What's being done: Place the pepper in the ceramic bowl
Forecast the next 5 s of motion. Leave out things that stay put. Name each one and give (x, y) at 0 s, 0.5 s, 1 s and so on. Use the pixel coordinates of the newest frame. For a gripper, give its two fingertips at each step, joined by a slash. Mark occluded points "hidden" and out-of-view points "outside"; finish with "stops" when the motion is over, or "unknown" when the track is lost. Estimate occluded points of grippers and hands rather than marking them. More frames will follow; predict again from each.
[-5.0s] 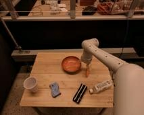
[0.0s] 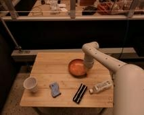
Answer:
red-brown ceramic bowl: (78, 68) (78, 67) (77, 67) (77, 67) (77, 67) (77, 66) (76, 66) (76, 66) (76, 65) stops
robot's right gripper: (89, 74)/(85, 72) (87, 72)/(85, 70) (89, 72)/(84, 68) (87, 70)/(83, 67) (86, 70)/(79, 65) (83, 68)/(79, 65) (84, 68)/(78, 64) (86, 69)/(76, 61) (87, 68)/(76, 61) stops

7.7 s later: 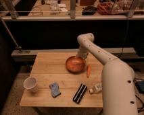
orange pepper: (89, 71) (89, 71) (89, 71) (89, 71) (89, 71) (89, 71) (89, 71) (89, 71) (88, 70) (87, 70) (86, 67)
robot's right gripper: (87, 66)/(77, 59) (90, 65)/(80, 57) (95, 67)/(85, 58) (97, 70)/(88, 61) (98, 71)/(90, 62) (98, 72)/(90, 64) (97, 72)/(88, 64) (96, 72)/(88, 65) (92, 70)/(89, 68) (90, 66)/(90, 65) (89, 64)/(88, 63)

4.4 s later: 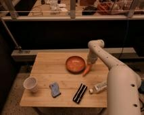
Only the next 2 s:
orange pepper: (87, 70) (86, 68) (83, 66) (81, 66) (79, 66)
robot's right gripper: (91, 66)/(90, 66) (90, 64)/(89, 64) (88, 63)/(87, 62) (87, 65)/(83, 61) (87, 67)/(80, 60)

